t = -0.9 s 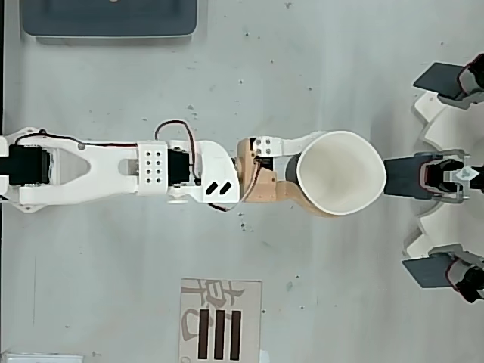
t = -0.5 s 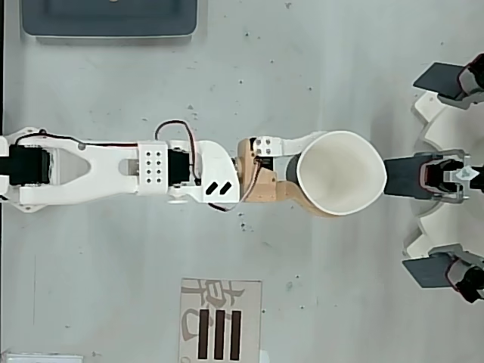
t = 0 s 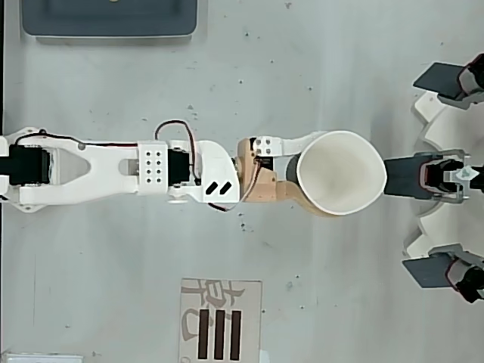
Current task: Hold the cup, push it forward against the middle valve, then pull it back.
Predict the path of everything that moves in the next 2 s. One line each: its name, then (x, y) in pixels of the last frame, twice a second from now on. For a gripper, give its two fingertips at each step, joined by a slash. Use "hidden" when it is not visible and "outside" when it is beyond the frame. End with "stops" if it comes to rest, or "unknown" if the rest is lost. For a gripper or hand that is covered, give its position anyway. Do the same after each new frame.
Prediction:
paper cup with white interior: (337, 173) (340, 173) (377, 174) (379, 174) (343, 174)
dark gray valve lever: (419, 176) (419, 176) (432, 177) (432, 177) (420, 176)
white and tan gripper: (349, 139)/(344, 213) (352, 140)/(346, 212) (389, 140)/(384, 211) (390, 141)/(386, 212) (355, 140)/(349, 213)

